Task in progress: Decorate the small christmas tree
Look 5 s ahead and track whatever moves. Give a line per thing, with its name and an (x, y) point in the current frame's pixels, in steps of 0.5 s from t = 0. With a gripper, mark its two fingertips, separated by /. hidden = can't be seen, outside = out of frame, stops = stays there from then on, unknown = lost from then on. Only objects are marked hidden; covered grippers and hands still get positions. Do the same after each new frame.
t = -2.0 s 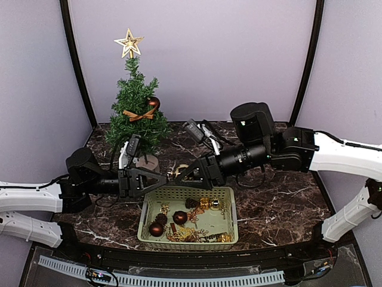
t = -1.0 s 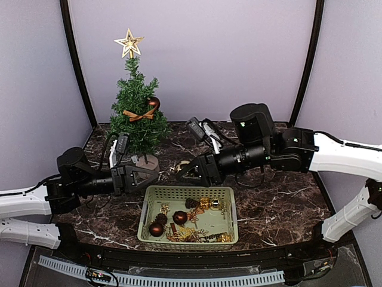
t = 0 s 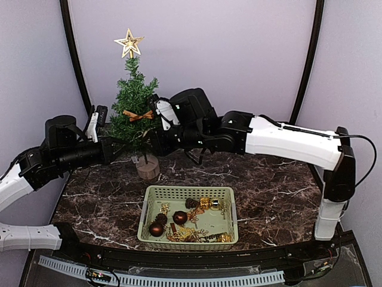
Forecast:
shiny gold ball ornament: (150, 137) (144, 133) (140, 132) (140, 132) (141, 132) (142, 133) (143, 133) (143, 136) (144, 137) (144, 133) (144, 132)
left gripper: (130, 143)/(130, 145) (127, 137)/(127, 139) (127, 134)/(127, 136) (124, 133)/(124, 135) (126, 134)/(126, 136) (127, 133)/(127, 136) (127, 133)/(127, 135) (125, 133)/(125, 136) (124, 133)/(124, 136) (125, 131)/(125, 133) (125, 128)/(125, 131)
right gripper: (141, 141)/(150, 133) (136, 136)/(145, 130) (133, 134)/(143, 128) (133, 134)/(143, 128) (133, 135)/(143, 129) (134, 135)/(144, 129) (135, 136)/(145, 130) (136, 139)/(145, 132) (136, 140)/(146, 133) (136, 137)/(146, 130) (137, 135)/(146, 128)

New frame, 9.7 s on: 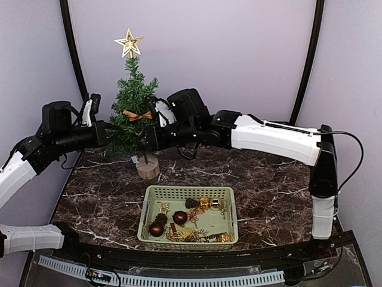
shiny gold ball ornament: (146, 135) (143, 132) (141, 131) (141, 131) (142, 130) (144, 129) (145, 130) (147, 135) (150, 138) (160, 148) (171, 172)
left gripper: (122, 128)/(122, 130) (123, 131)/(123, 133) (125, 132)/(125, 135) (127, 132)/(127, 135) (128, 132)/(128, 134) (129, 131)/(129, 133) (129, 131)/(129, 133) (128, 133)/(128, 136) (124, 134)/(124, 137) (116, 135)/(115, 140) (113, 145)/(112, 149)
right gripper: (138, 139)/(147, 132) (135, 135)/(144, 128) (134, 135)/(143, 127) (134, 135)/(143, 127) (135, 134)/(144, 127) (136, 133)/(146, 126) (138, 134)/(147, 127) (139, 139)/(148, 131) (142, 142)/(151, 135) (152, 154)/(159, 146) (163, 178)/(170, 170)

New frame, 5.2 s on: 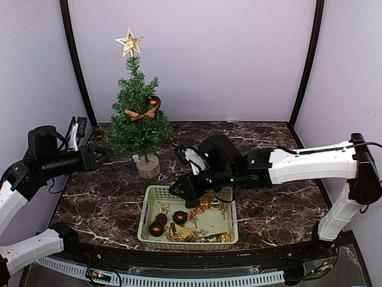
shiny gold ball ornament: (176, 186) (199, 216) (213, 221) (219, 218) (219, 217) (220, 217) (221, 218) (221, 221) (222, 219) stops
shiny gold ball ornament: (215, 204) hidden hidden hidden hidden hidden hidden hidden (188, 161) (180, 145) (178, 142)
left gripper: (113, 151)/(112, 154) (117, 163)/(116, 166) (123, 166)/(123, 168) (146, 201)/(145, 203) (149, 202)/(149, 204) (149, 201)/(149, 203) (147, 195)/(147, 197) (142, 180)/(142, 182) (154, 172)/(154, 174) (170, 179)/(169, 182) (175, 177)/(175, 179)
right gripper: (169, 191)/(176, 183) (191, 219)/(201, 212) (194, 211)/(206, 204) (196, 208)/(208, 202) (204, 210)/(217, 204) (208, 213)/(220, 207) (204, 207)/(215, 201) (198, 188)/(206, 181) (178, 165)/(186, 158) (171, 149)/(177, 143) (168, 146)/(175, 141)

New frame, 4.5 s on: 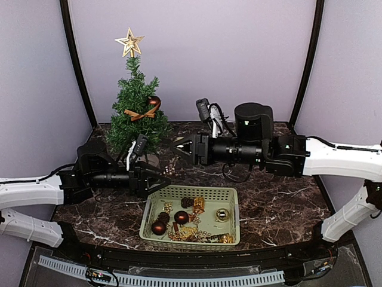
shiny gold ball ornament: (180, 144) (178, 142) (177, 140) (177, 142) (176, 144) (178, 143) (170, 126) (158, 109) (154, 107) stops
left gripper: (171, 180)/(170, 182) (176, 177)/(175, 179) (181, 173)/(181, 176) (182, 173)/(182, 176) (179, 183)/(179, 185) (170, 188)/(170, 191) (154, 162)/(154, 165) (146, 133)/(146, 136) (146, 129)/(146, 132) (143, 129)/(143, 132) (141, 127)/(141, 130)
right gripper: (170, 148)/(177, 142) (168, 146)/(175, 140) (166, 144)/(174, 139) (166, 145)/(173, 140) (166, 147)/(173, 142) (167, 147)/(175, 141) (160, 129)/(167, 124) (148, 112)/(155, 108) (144, 110)/(151, 106) stops

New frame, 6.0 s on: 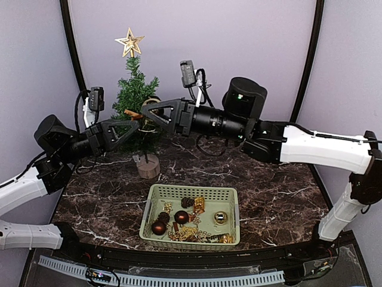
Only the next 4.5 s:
shiny gold ball ornament: (152, 108) (146, 101) (139, 94) (137, 84) (138, 80) (137, 85) (137, 86) (137, 86) stops
left gripper: (139, 122)/(140, 125) (129, 110)/(130, 113) (119, 99)/(120, 101) (119, 91)/(120, 94) (121, 87)/(122, 89) (123, 88)/(124, 90) (124, 90)/(125, 92) (126, 92)/(127, 95) (127, 90)/(128, 92) (128, 88)/(129, 90)
right gripper: (141, 109)/(149, 105) (135, 102)/(144, 98) (128, 94)/(139, 92) (127, 82)/(138, 81) (128, 76)/(139, 76) (127, 82)/(138, 81) (127, 83)/(138, 82) (127, 83)/(139, 83) stops

